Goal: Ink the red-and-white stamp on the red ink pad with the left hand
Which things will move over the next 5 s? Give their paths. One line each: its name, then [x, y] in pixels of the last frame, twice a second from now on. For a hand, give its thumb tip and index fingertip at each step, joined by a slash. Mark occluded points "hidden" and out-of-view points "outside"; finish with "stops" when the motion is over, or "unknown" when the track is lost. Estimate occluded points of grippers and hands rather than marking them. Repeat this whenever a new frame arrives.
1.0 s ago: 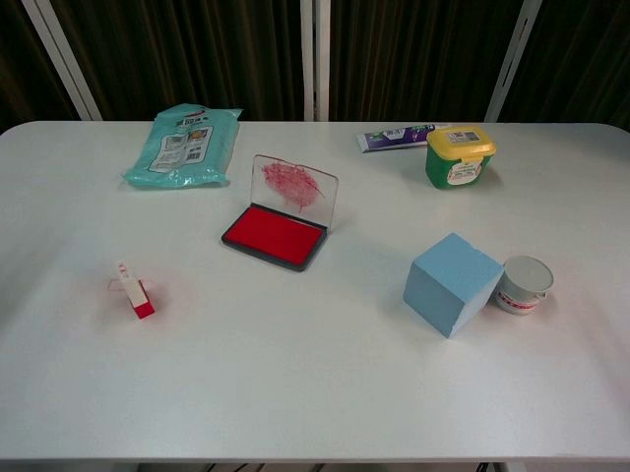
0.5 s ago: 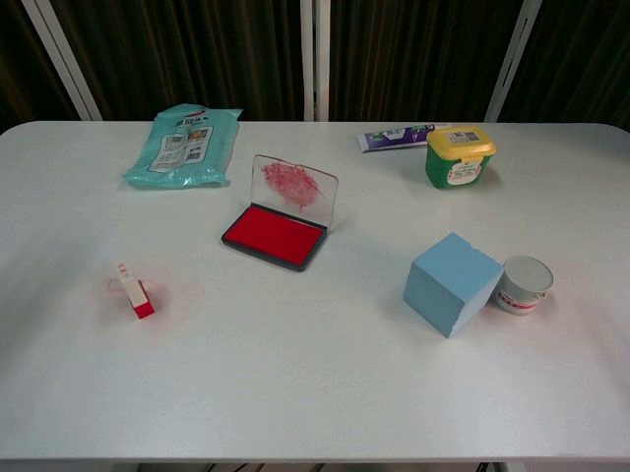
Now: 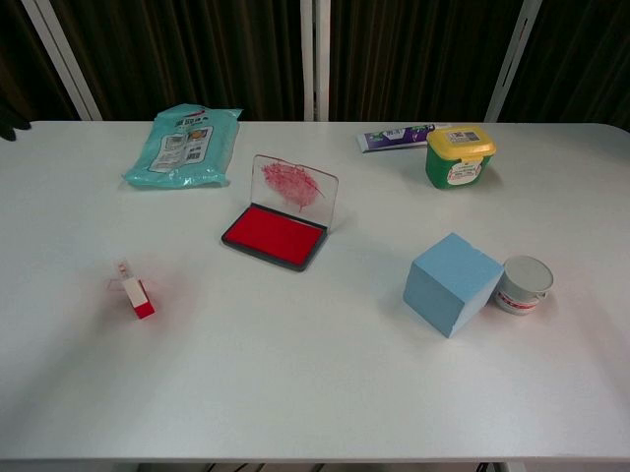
red-and-white stamp: [135, 290] [135, 290] [135, 290] [135, 290] [135, 290] [133, 288] [150, 256] [216, 206] [260, 198] [260, 216] [260, 207]
silver-and-black robot hand: [0, 202]/[14, 139] [76, 297]/[154, 224] [94, 313]/[157, 260] [114, 302]/[150, 273] [124, 299]/[146, 280] [129, 296]/[141, 283] [149, 263]/[159, 246] [219, 212]/[227, 195] [264, 204]/[272, 188] [266, 225]/[273, 208] [266, 213]/[273, 198]

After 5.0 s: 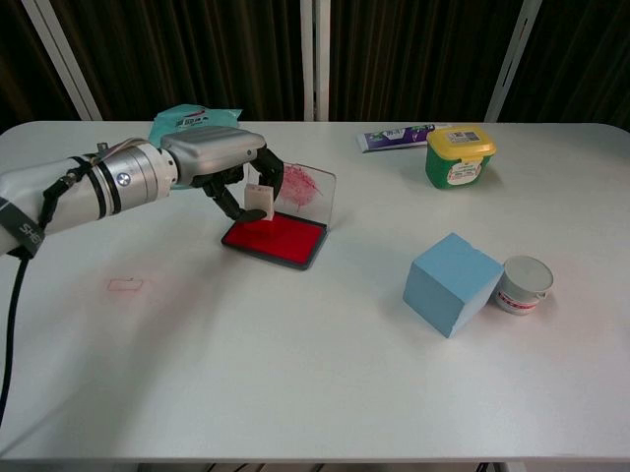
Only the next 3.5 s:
red-and-white stamp: [260, 207] [167, 206] [108, 265] [117, 265] stops
silver-and-black robot hand: [266, 213]/[273, 198] [172, 211]/[180, 196] [113, 271]/[120, 256] [122, 271]/[129, 255] [120, 274]/[129, 259] [114, 271]/[128, 253] [34, 218]/[58, 170] outside

